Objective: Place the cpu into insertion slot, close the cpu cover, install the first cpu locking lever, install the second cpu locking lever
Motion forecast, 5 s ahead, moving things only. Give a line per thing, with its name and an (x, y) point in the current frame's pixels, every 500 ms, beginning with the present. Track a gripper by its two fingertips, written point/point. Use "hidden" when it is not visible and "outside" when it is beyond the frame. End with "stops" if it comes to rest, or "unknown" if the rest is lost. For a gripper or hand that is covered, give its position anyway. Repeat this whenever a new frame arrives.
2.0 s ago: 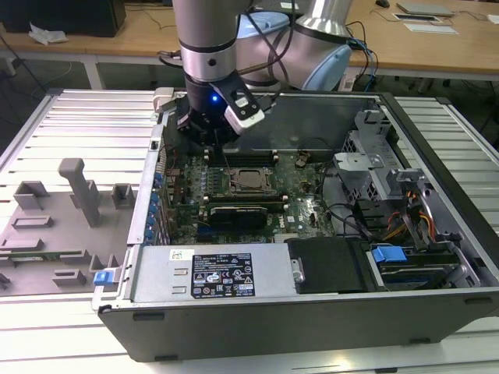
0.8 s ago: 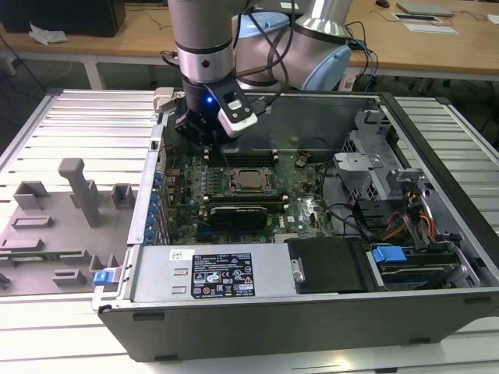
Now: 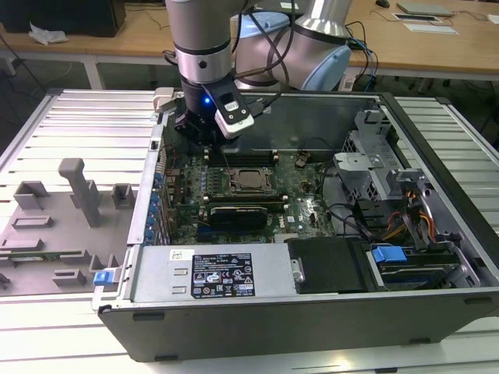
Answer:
metal CPU locking lever: (225, 158) (225, 158) (225, 158) (225, 158) (225, 158) (225, 158) (228, 157) (232, 157) (243, 161) stops
gripper: (218, 158)/(217, 158) (213, 155)/(213, 155) (215, 154)/(215, 154) (214, 153)/(214, 153) (214, 153)/(214, 153) (214, 149)/(214, 149) (216, 146)/(216, 146) (225, 147)/(225, 147) (236, 148)/(236, 148) (239, 149)/(238, 149) (241, 149)/(241, 149)

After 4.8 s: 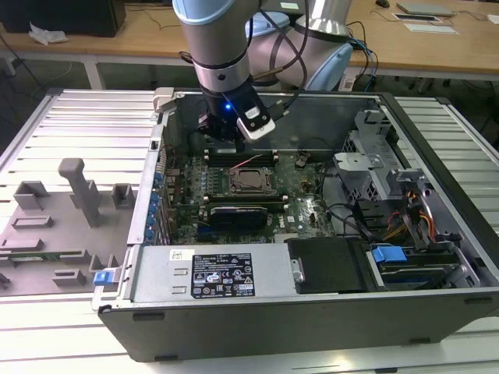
gripper: (241, 149)/(241, 149) (241, 149)/(241, 149) (243, 153)/(242, 153) (248, 155)/(248, 155) (252, 156)/(252, 156) stops

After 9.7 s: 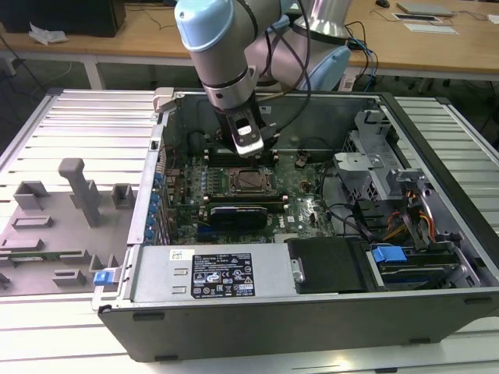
gripper: (256, 164)/(256, 164) (256, 166)/(256, 166) (256, 166)/(256, 166) (256, 164)/(256, 164) (256, 161)/(256, 161) (257, 159)/(256, 159) (255, 160)/(255, 160) (248, 161)/(248, 161) (247, 161)/(247, 161) (246, 164)/(245, 164) (245, 170)/(245, 170)

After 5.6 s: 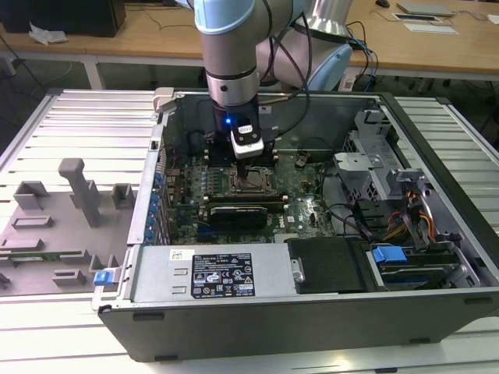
gripper: (244, 176)/(243, 176) (244, 176)/(244, 176) (249, 176)/(249, 176) (250, 176)/(249, 176) (250, 178)/(249, 178) (250, 174)/(250, 174) (251, 168)/(250, 168) stops

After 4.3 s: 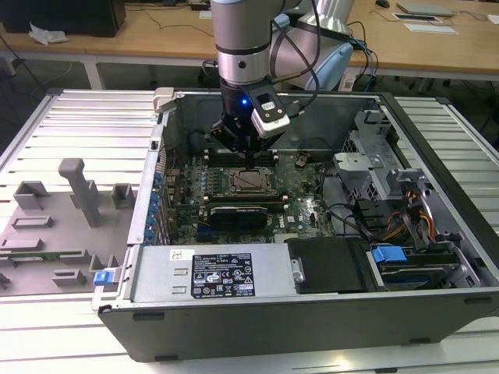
gripper: (251, 166)/(250, 166) (251, 166)/(250, 166) (250, 169)/(249, 169) (250, 178)/(250, 178) (250, 180)/(250, 180) (250, 181)/(250, 181) (248, 182)/(248, 182) (245, 183)/(245, 183) (244, 185)/(244, 185) (244, 187)/(243, 187) (242, 188)/(241, 188)

